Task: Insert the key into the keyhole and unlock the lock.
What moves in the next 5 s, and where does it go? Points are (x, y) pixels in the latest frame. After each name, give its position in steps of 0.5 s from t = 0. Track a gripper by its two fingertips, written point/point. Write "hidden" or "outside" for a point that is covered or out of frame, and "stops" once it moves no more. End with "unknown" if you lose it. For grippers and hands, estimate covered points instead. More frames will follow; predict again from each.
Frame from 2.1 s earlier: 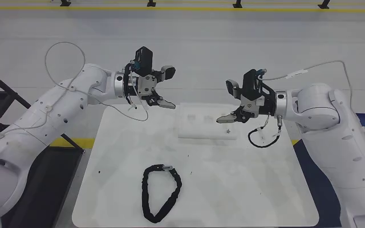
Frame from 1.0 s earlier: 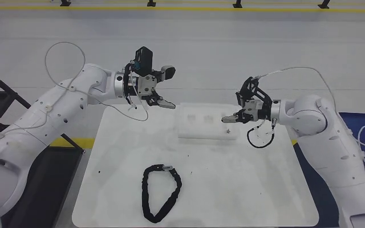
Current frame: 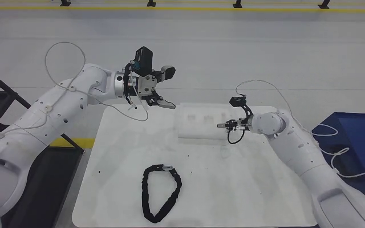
small silver key: (228, 131) (228, 131) (228, 131) hidden hidden hidden hidden hidden (211, 123) (216, 120) (220, 118)
robot's right gripper: (217, 126)/(238, 124) (213, 127)/(236, 128) (212, 128)/(236, 127) (212, 132)/(238, 129) (219, 131)/(231, 130) (225, 131)/(230, 131) (227, 127)/(228, 127) (224, 121)/(224, 121) (212, 123)/(212, 123) (219, 119)/(219, 119) (222, 118)/(222, 118)

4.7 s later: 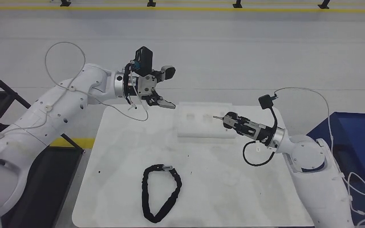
small silver key: (220, 118) (220, 118) (220, 118) (220, 118) (220, 118) (220, 118) (220, 118) (220, 118) (220, 118) (220, 118) (214, 128)
black sleeved chain lock: (161, 192) (161, 192) (161, 192) (161, 192) (161, 192) (161, 192) (161, 192) (161, 191) (162, 188) (162, 184) (175, 167)
robot's left gripper: (174, 69)/(175, 108) (169, 79)/(172, 114) (168, 115)/(167, 146) (168, 130)/(166, 160) (169, 129)/(167, 160) (164, 146)/(158, 179) (167, 150)/(160, 182) (169, 162)/(165, 176) (168, 168)/(168, 170) (172, 160)/(171, 162) (181, 145)/(181, 147)
robot's right gripper: (222, 118)/(222, 118) (222, 118)/(222, 118) (222, 118)/(222, 118) (222, 118)/(222, 118) (222, 118)/(222, 118) (222, 118)/(222, 118) (222, 118)/(222, 118) (222, 118)/(222, 118) (222, 118)/(222, 118) (222, 118)/(222, 118) (216, 129)/(216, 129)

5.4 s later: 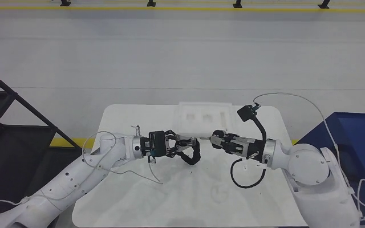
small silver key: (208, 139) (208, 139) (205, 147) (203, 150) (204, 150) (205, 149) (205, 151) stops
robot's right gripper: (209, 138)/(209, 138) (210, 138)/(210, 138) (205, 149)/(205, 149) (204, 149)/(204, 149) (206, 147)/(206, 147) (205, 148)/(206, 148) (206, 151)/(206, 150) (206, 151)/(206, 151) (206, 154)/(206, 154) (205, 156)/(205, 155) (203, 156)/(204, 156)

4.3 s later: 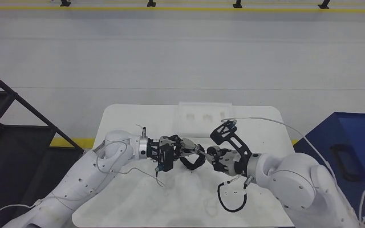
small silver key: (206, 154) (206, 153) (206, 152) (206, 151) (207, 148) (209, 144) stops
robot's left gripper: (196, 147)/(196, 148) (193, 141)/(193, 142) (196, 147)/(196, 148) (193, 143)/(194, 145) (195, 137)/(195, 139) (202, 139)/(202, 141) (204, 142)/(204, 144) stops
robot's right gripper: (205, 155)/(206, 155) (205, 157)/(205, 156) (203, 153)/(203, 152) (204, 148)/(205, 148) (208, 138)/(208, 138) stops

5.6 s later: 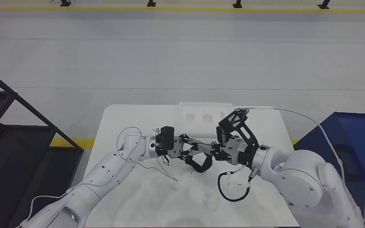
small silver key: (211, 149) (208, 145) (205, 140) (204, 139) (207, 145) (207, 147) (206, 148) (204, 148) (202, 150) (200, 161) (199, 172)
black sleeved chain lock: (199, 158) (195, 156) (191, 154) (189, 155) (190, 158) (190, 159) (192, 163) (195, 169) (197, 174) (195, 176) (194, 179)
robot's left gripper: (204, 145)/(204, 147) (196, 136)/(196, 138) (194, 136)/(194, 137) (197, 141)/(197, 143) (198, 146)/(197, 148) (198, 148)/(198, 150) (198, 148)/(198, 150) (197, 147)/(197, 149) (192, 145)/(192, 146) (189, 159)/(188, 161) (190, 155)/(185, 178)
robot's right gripper: (197, 147)/(216, 132) (208, 174)/(221, 139) (211, 171)/(224, 136) (213, 167)/(215, 124) (213, 161)/(211, 132) (210, 151)/(209, 141) (203, 148)/(203, 147) (200, 147)/(200, 147) (200, 165)/(209, 136) (208, 165)/(220, 129) (211, 163)/(222, 129)

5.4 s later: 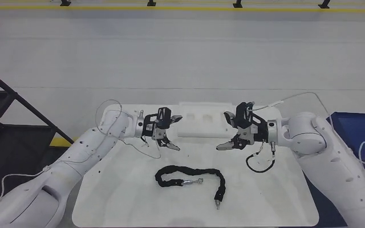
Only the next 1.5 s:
robot's left gripper: (181, 116)/(179, 151) (172, 73)/(174, 111) (172, 59)/(175, 98) (172, 59)/(175, 98)
robot's right gripper: (217, 150)/(222, 117) (218, 120)/(220, 86) (218, 105)/(220, 69) (218, 105)/(220, 69)

